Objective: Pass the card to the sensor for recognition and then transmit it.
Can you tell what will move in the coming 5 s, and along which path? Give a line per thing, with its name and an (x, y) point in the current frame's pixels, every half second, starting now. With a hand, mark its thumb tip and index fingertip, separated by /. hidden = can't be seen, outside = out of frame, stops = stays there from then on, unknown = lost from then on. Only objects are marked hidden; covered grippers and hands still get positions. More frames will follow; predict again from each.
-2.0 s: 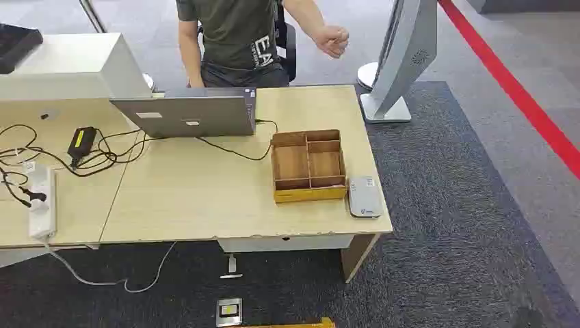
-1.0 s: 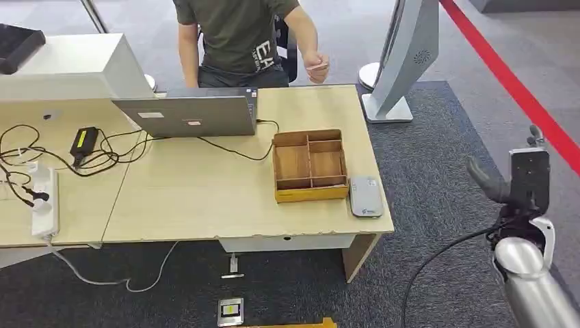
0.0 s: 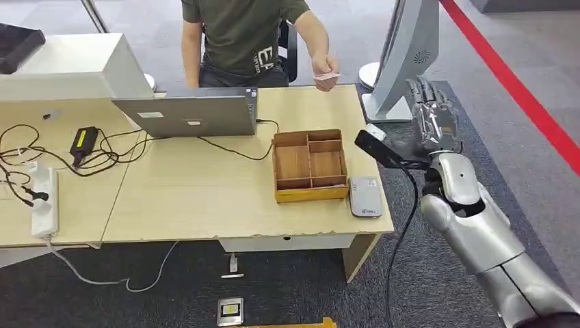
white card: (327, 76) (359, 94) (361, 111) (365, 125) (369, 140) (373, 156) (374, 176) (373, 185) (371, 189) (370, 190) (374, 184)
human hand: (329, 72)/(333, 79) (364, 89)/(367, 94) (364, 101)/(368, 105) (341, 100)/(345, 105) (318, 100)/(323, 106) (297, 100)/(303, 107) (288, 106)/(294, 112) stops
robot hand: (392, 140)/(410, 81) (365, 139)/(376, 88) (354, 138)/(367, 88) (358, 142)/(368, 105) (362, 146)/(370, 122) (366, 153)/(372, 138) (368, 175)/(372, 163) (368, 188)/(368, 178) (366, 193)/(365, 185) (366, 194)/(365, 187) (369, 188)/(368, 181)

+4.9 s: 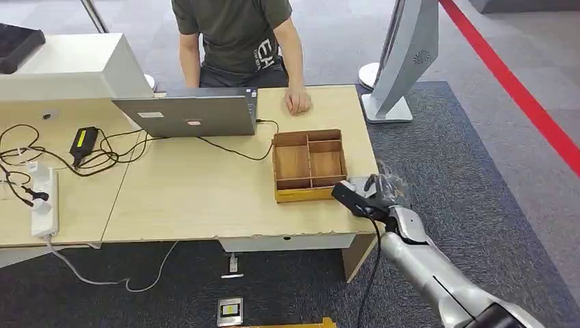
white card: (372, 189) (382, 163) (353, 125) (327, 106) (315, 114) (313, 119) (302, 112) (285, 99) (283, 101) stops
human hand: (287, 107)/(293, 113) (287, 107)/(293, 113) (287, 105)/(293, 112) (284, 97)/(292, 103) (282, 89)/(293, 100) (292, 100)/(299, 118) (292, 99)/(297, 115) (284, 91)/(289, 97) (279, 99)/(284, 105) (275, 103)/(282, 110) (276, 103)/(284, 110)
robot hand: (367, 193)/(366, 187) (377, 169)/(375, 159) (350, 133)/(345, 121) (327, 115)/(319, 102) (315, 123)/(308, 110) (313, 128)/(309, 114) (309, 135)/(312, 107) (304, 141)/(316, 94) (335, 165)/(344, 113) (344, 189)/(358, 133) (336, 206)/(354, 151)

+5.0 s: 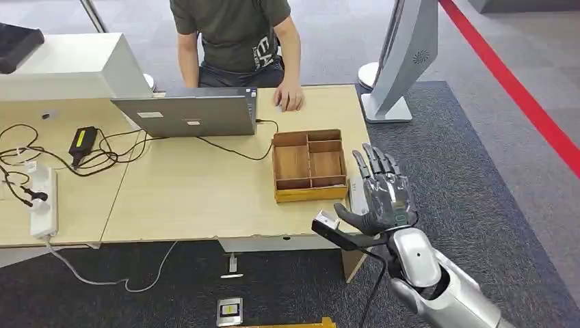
thin pale card: (330, 187) (330, 187) (330, 187) (330, 187) (330, 187) (330, 187) (330, 187) (330, 187) (327, 186) (326, 185) (327, 168)
robot hand: (336, 206)/(354, 151) (339, 205)/(347, 152) (340, 205)/(341, 153) (336, 204)/(337, 153) (333, 204)/(334, 153) (328, 204)/(330, 156) (326, 205)/(328, 159) (326, 201)/(326, 167) (326, 195)/(324, 179) (324, 194)/(323, 179) (324, 177)/(325, 161)

